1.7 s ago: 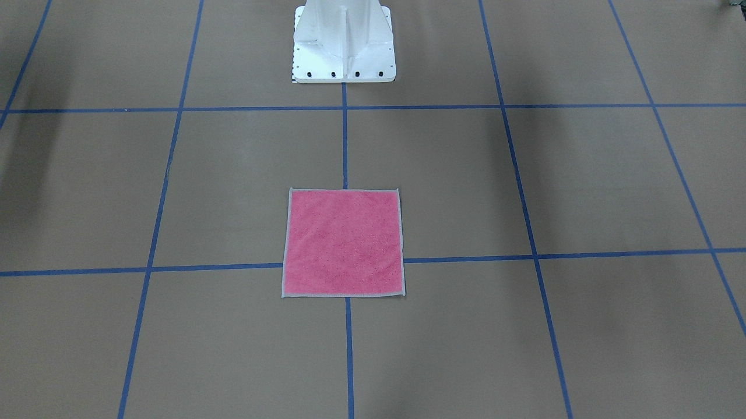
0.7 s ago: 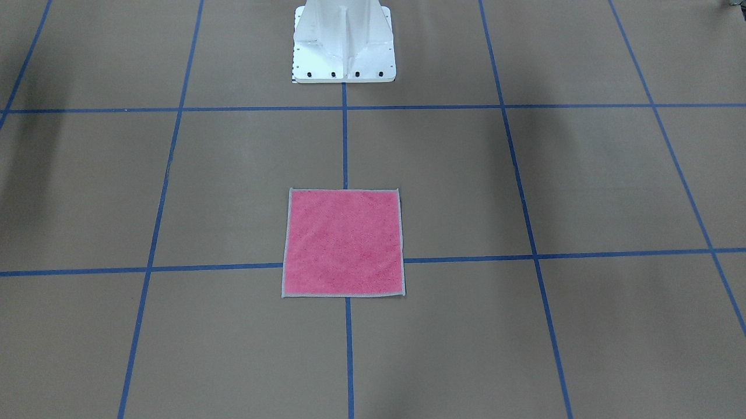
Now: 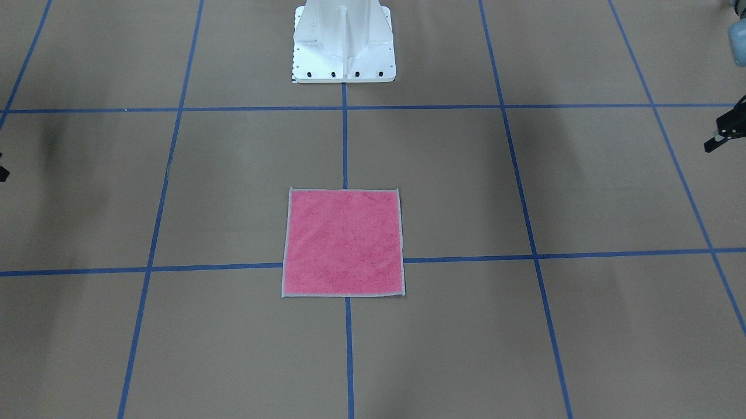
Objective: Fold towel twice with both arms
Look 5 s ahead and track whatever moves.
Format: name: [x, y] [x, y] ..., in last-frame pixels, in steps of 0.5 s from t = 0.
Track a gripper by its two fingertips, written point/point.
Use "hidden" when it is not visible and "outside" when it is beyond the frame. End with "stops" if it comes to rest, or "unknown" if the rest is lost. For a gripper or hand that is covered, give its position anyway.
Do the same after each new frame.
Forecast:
robot's left gripper: outside/[710, 151] [653, 184]/[616, 168] [548, 187]/[513, 180] [479, 182]/[446, 182] [432, 177]/[402, 182] [399, 186]/[376, 192] [394, 190]/[378, 194] [395, 192]/[382, 196] [396, 194]/[386, 197] [395, 196]/[389, 197] [397, 196]/[397, 196]
robot's right gripper: outside [100, 183]/[60, 180] [199, 180]/[163, 173] [246, 178]/[214, 167] [259, 184]/[231, 169] [264, 188]/[240, 171] [268, 186]/[244, 170] [270, 185]/[246, 168] [271, 184]/[246, 168] [271, 184]/[246, 168] [278, 179]/[252, 164]

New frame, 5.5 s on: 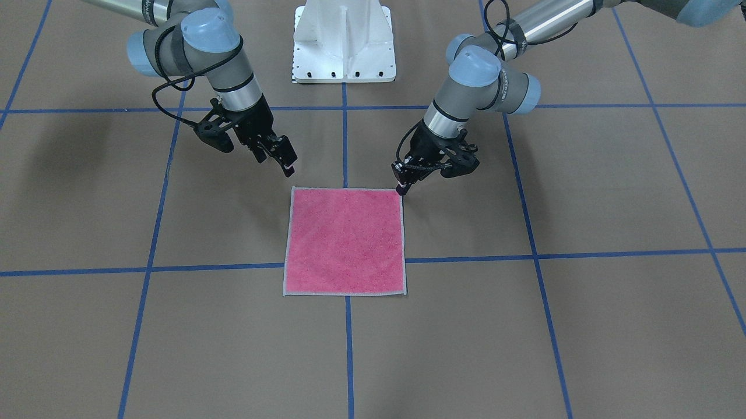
pink and grey towel: [346, 241] [346, 241] [346, 241] [346, 241] [346, 241] [346, 241] [346, 241] [346, 241] [346, 241] [347, 230] [347, 218]
robot's left gripper: [397, 195]/[397, 196] [397, 195]/[397, 195] [397, 195]/[397, 195] [397, 195]/[397, 196] [398, 196]/[397, 196] [397, 195]/[397, 195] [398, 195]/[397, 195] [398, 196]/[398, 196] [397, 195]/[397, 195] [391, 185]/[391, 185] [394, 162]/[394, 162]
robot's right gripper: [289, 175]/[263, 162] [292, 183]/[274, 172] [297, 184]/[284, 175] [297, 185]/[286, 178] [296, 188]/[285, 181] [297, 190]/[289, 184] [298, 190]/[290, 185] [296, 191]/[291, 187] [293, 191]/[293, 191] [294, 185]/[294, 185] [288, 165]/[288, 165]

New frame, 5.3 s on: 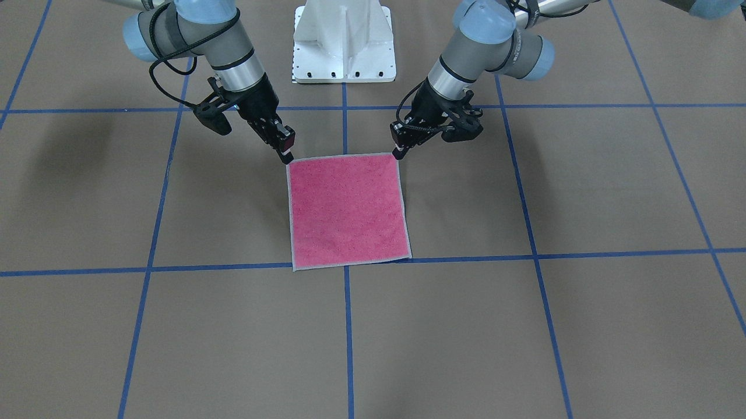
pink and grey towel: [347, 211] [347, 218] [346, 226] [347, 232] [347, 235] stops
robot's left gripper: [394, 159]/[394, 159] [396, 171]/[396, 171] [394, 195]/[394, 195] [395, 212]/[394, 212] [398, 225]/[398, 225] [401, 230]/[401, 230] [403, 234]/[403, 234] [405, 239]/[405, 239] [410, 240]/[404, 243] [423, 235]/[394, 246] [417, 227]/[384, 236]
robot's right gripper: [289, 163]/[289, 163] [285, 176]/[285, 176] [283, 193]/[283, 193] [282, 204]/[282, 204] [282, 217]/[282, 217] [283, 228]/[283, 228] [285, 232]/[285, 232] [287, 237]/[287, 237] [287, 240]/[287, 240] [294, 249]/[287, 245] [287, 255]/[257, 239]

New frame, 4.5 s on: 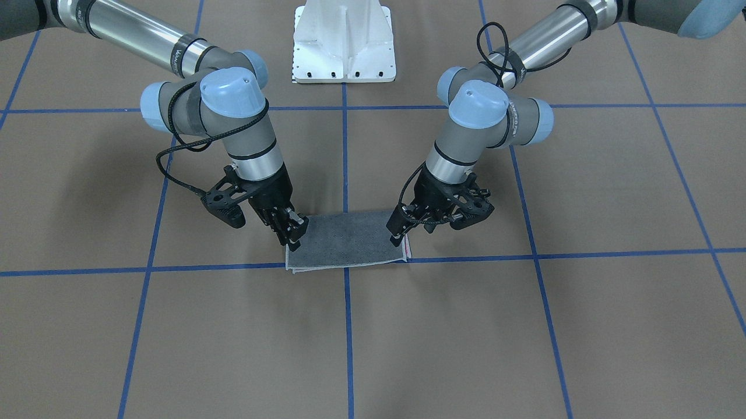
robot's left gripper: [423, 236]/[394, 246] [417, 227]/[384, 236] [419, 215]/[385, 221] [419, 212]/[390, 215] [415, 211]/[393, 214] [413, 212]/[395, 215] [412, 215]/[394, 218] [411, 215]/[393, 218] [406, 215]/[389, 219] stops
robot's right gripper: [294, 249]/[287, 245] [288, 255]/[258, 239] [248, 253]/[210, 241] [211, 239]/[167, 234] [183, 230]/[136, 230] [175, 230]/[128, 230] stops

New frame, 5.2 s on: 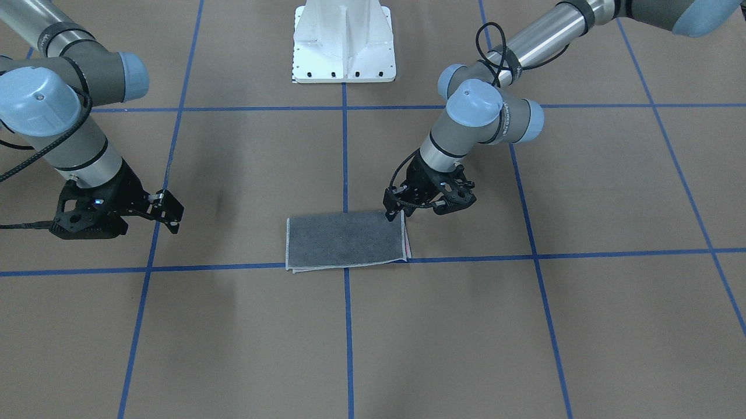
pink and grey towel: [347, 240] [347, 240] [347, 240] [347, 240] [350, 238] [352, 237] [368, 233] [397, 232] [427, 232] [428, 231] [421, 229]
robot's left gripper: [403, 217]/[386, 221] [405, 216]/[388, 221] [402, 218]/[391, 220] [400, 218]/[393, 220] [398, 219]/[395, 219] [398, 214]/[398, 214] [420, 214]/[419, 214] [456, 219]/[455, 219] [484, 219]/[484, 219] [475, 217]/[475, 217] [441, 213]/[441, 213]

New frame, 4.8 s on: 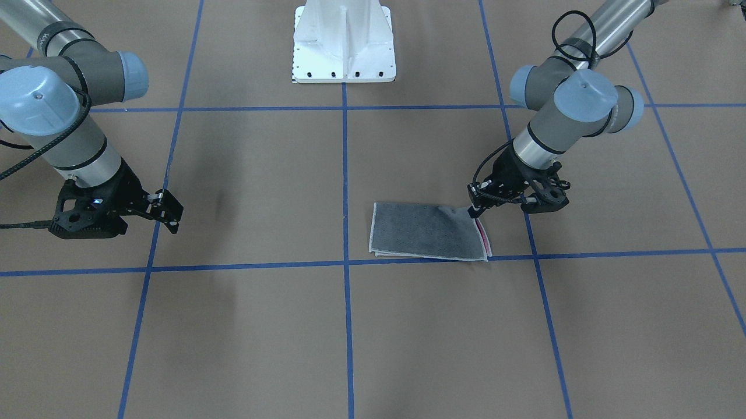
pink and grey towel: [429, 230] [413, 228] [398, 228] [387, 231] stops
robot's left gripper: [458, 217]/[458, 217] [422, 207]/[421, 207] [389, 199]/[389, 199] [373, 201]/[373, 201] [367, 214]/[366, 214] [355, 227]/[355, 227] [359, 234]/[352, 236] [369, 227]/[332, 235] [385, 223]/[343, 230] [476, 187]/[429, 187] [597, 183]/[547, 176]
robot's right gripper: [175, 230]/[127, 231] [174, 230]/[127, 231] [174, 230]/[127, 231] [174, 230]/[127, 231] [174, 231]/[126, 231] [174, 231]/[126, 231] [174, 231]/[127, 231] [174, 231]/[127, 231] [156, 232]/[108, 233] [57, 228]/[2, 233] outside

